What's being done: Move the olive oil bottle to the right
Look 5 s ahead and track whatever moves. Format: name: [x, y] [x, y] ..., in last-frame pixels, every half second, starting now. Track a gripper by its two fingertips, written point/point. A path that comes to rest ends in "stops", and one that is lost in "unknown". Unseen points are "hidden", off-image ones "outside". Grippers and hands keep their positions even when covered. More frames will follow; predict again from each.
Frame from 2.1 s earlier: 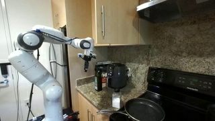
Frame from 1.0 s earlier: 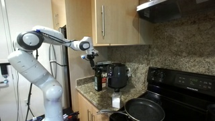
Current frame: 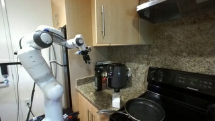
gripper: [90, 64]/[87, 63] [90, 63]/[88, 62] [89, 63]/[87, 62] [87, 63]/[86, 63] [93, 58]/[91, 57] [90, 60]/[89, 60] [90, 62]/[89, 61] [89, 61]/[88, 60] [89, 61]/[88, 60] [93, 71]/[91, 70] [93, 72]/[93, 71]

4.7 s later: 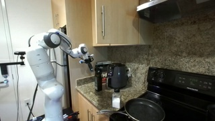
dark olive oil bottle: [98, 80] [98, 80] [98, 80] [98, 80] [98, 80] [98, 80] [98, 80] [101, 80] [105, 82] [110, 84] [114, 84]
gripper: [93, 71]/[91, 71] [94, 73]/[94, 72] [92, 74]/[93, 72] [96, 72]/[95, 70] [98, 70]/[97, 69] [100, 72]/[99, 71] [100, 71]/[100, 71] [102, 71]/[102, 71] [104, 72]/[104, 71] [114, 74]/[115, 73] [114, 76]/[115, 74]

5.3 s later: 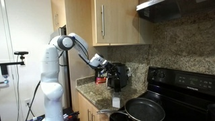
dark olive oil bottle: [117, 84] [123, 83] [124, 83] [131, 83] [133, 83] [136, 83] [135, 84] [135, 84] [135, 85] stops
gripper: [118, 76]/[120, 74] [122, 75]/[124, 73] [125, 75]/[127, 74] [132, 75]/[134, 74] [133, 76]/[135, 74] [135, 74]/[137, 72] [134, 72]/[137, 71] [134, 72]/[137, 71] [134, 74]/[137, 73] [133, 76]/[136, 75] [133, 77]/[136, 76]

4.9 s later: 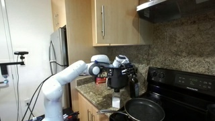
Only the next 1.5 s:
gripper: [133, 77]/[136, 76] [133, 76]/[138, 75] [131, 74]/[138, 71] [130, 73]/[136, 70]

